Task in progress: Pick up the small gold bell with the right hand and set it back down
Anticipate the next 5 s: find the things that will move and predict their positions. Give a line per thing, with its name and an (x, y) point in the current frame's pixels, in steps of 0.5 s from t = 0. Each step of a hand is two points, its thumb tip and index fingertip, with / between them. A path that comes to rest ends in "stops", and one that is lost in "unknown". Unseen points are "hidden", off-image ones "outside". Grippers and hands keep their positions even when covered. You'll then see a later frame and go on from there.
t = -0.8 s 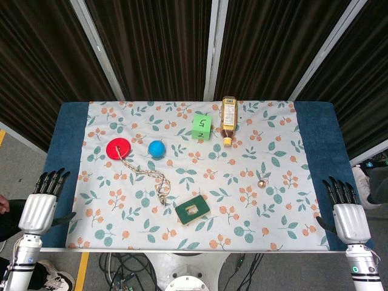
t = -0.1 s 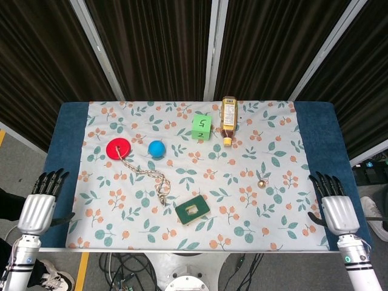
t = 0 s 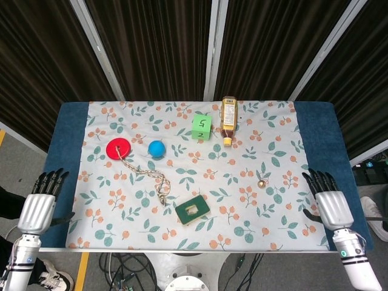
small gold bell: (261, 184) (261, 184) (261, 184) (261, 184) (261, 184) (261, 184) (261, 184) (262, 180) (263, 169) (265, 162) (270, 162)
right robot hand: (304, 210)/(303, 173) (275, 192)/(263, 160) (268, 189)/(258, 165) (264, 186)/(257, 169) (263, 185)/(258, 173) (263, 184)/(259, 177) (263, 183)/(260, 179) (265, 180)/(262, 176) (267, 171)/(266, 167) (271, 163)/(270, 159) (275, 163)/(274, 159)

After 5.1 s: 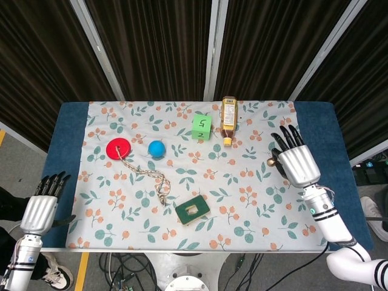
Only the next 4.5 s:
small gold bell: (271, 162) (266, 174) (268, 171) (260, 177) (262, 175) (266, 176) (270, 180) (264, 186) stops
right robot hand: (276, 162)/(275, 159) (270, 174)/(268, 171) (271, 171)/(270, 168) (265, 179)/(264, 175) (267, 177)/(265, 173) (270, 177)/(269, 173) (275, 180)/(273, 177) (267, 185)/(265, 181) (269, 186)/(266, 179) (284, 191)/(275, 153)

